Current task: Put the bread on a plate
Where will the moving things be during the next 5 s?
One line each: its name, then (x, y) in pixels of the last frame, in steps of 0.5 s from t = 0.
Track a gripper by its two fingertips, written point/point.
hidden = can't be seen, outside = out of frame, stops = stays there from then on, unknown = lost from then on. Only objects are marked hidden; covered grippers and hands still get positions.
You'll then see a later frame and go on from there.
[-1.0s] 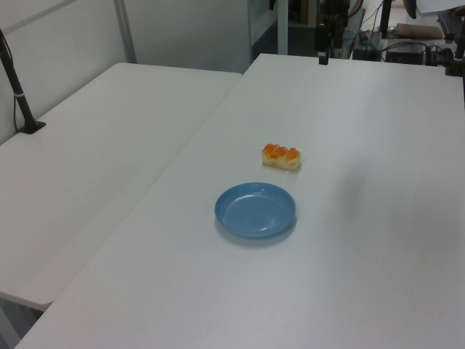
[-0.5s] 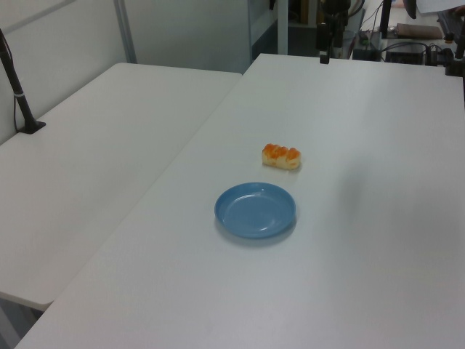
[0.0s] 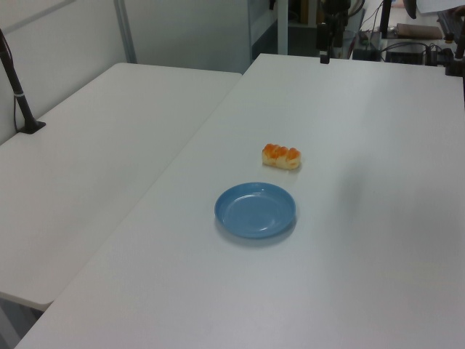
bread roll with orange top: (281, 156) (281, 156) (281, 156) (281, 156) (281, 156) (280, 158) (273, 159) (258, 171) (249, 204) stops
gripper: (337, 47)/(325, 63) (335, 47)/(322, 63) (320, 59)/(307, 74) (296, 110)/(283, 126) (287, 141)/(273, 157) (286, 153)/(273, 166) (278, 148)/(269, 159) (262, 166)/(251, 178) (256, 194)/(244, 208) (258, 169)/(240, 188) (265, 186)/(246, 206)

